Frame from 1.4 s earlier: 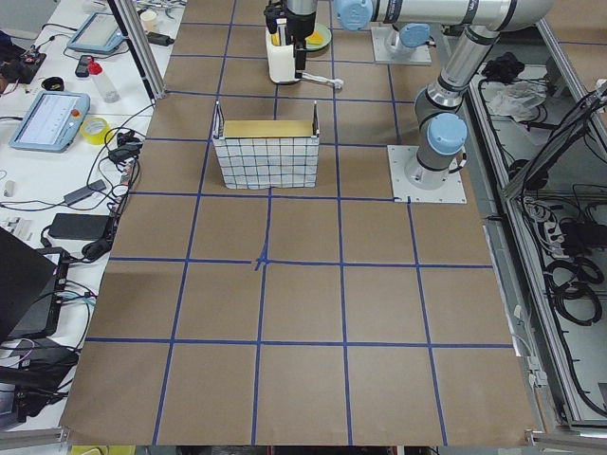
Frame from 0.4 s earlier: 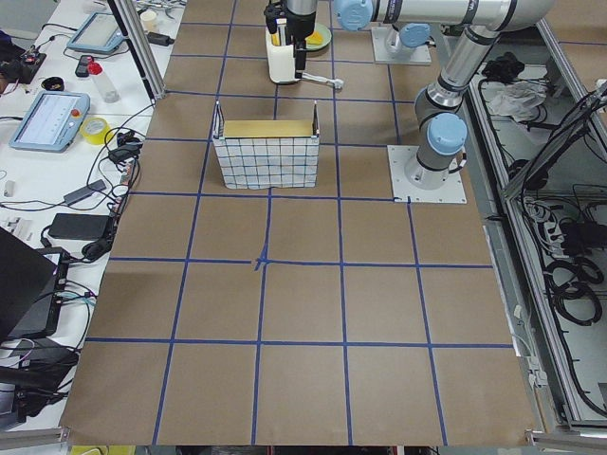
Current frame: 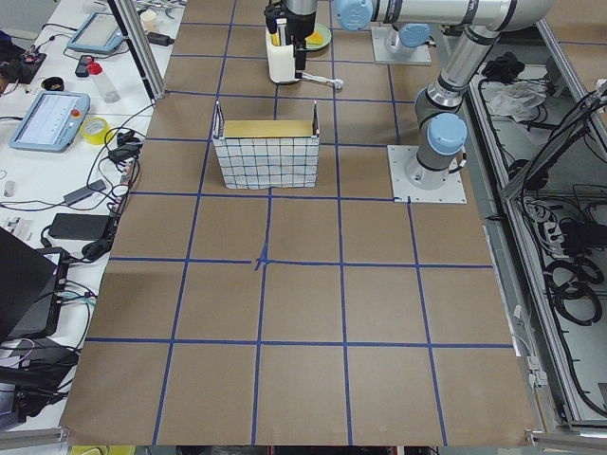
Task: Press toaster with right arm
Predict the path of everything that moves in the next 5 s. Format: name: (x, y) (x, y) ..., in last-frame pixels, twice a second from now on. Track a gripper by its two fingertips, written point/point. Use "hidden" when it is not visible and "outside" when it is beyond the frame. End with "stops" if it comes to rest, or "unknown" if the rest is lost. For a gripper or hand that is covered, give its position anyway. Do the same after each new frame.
robot's right gripper: outside outside outside outside outside outside (268, 4)/(268, 4) (269, 8)/(269, 8) (271, 11)/(271, 11) (275, 13)/(275, 13) (278, 16)/(278, 16)

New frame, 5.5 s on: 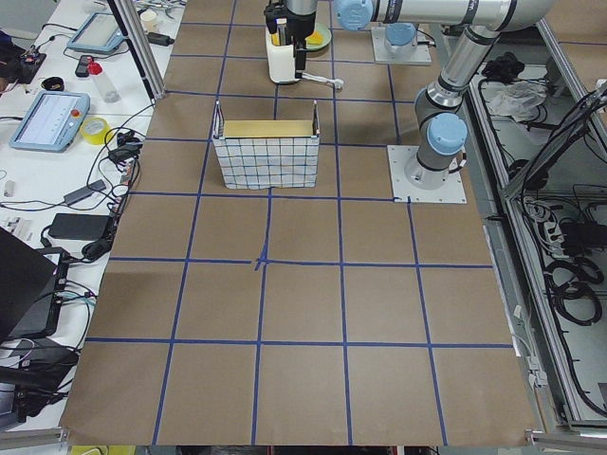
robot's right gripper: (276, 14)/(276, 14) (274, 16)/(274, 16) (273, 21)/(273, 21) (274, 24)/(274, 24) (274, 27)/(274, 27) (274, 27)/(274, 27) (275, 12)/(275, 12) outside outside outside outside

